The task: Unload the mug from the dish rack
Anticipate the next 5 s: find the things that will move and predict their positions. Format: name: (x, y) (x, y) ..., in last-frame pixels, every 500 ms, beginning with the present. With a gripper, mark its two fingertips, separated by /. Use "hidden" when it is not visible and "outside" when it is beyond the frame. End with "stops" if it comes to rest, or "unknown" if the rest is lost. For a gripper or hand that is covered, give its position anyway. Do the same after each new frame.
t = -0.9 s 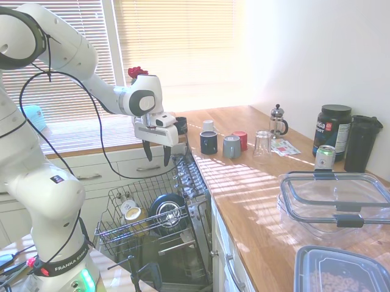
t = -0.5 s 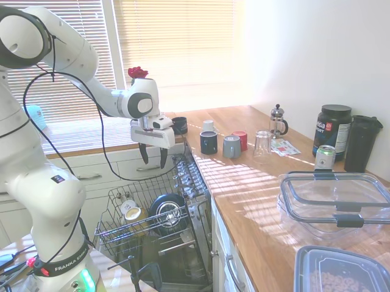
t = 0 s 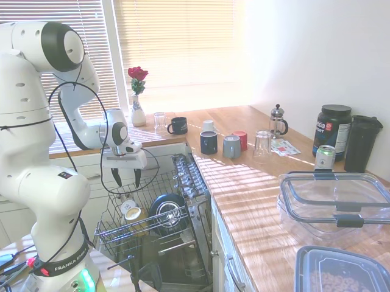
yellow mug: (138, 221) (138, 221) (138, 221) (138, 221) (137, 223) (137, 222) (134, 216) (137, 197) (143, 176) (171, 165) (199, 154)
gripper: (140, 184)/(124, 183) (136, 198)/(119, 201) (142, 209)/(125, 212) (144, 213)/(128, 216) (145, 218)/(132, 220) (140, 218)/(135, 219) (136, 211)/(134, 212) (138, 196)/(136, 196) (148, 172)/(147, 172) (175, 148)/(174, 149) (202, 148)/(201, 148)

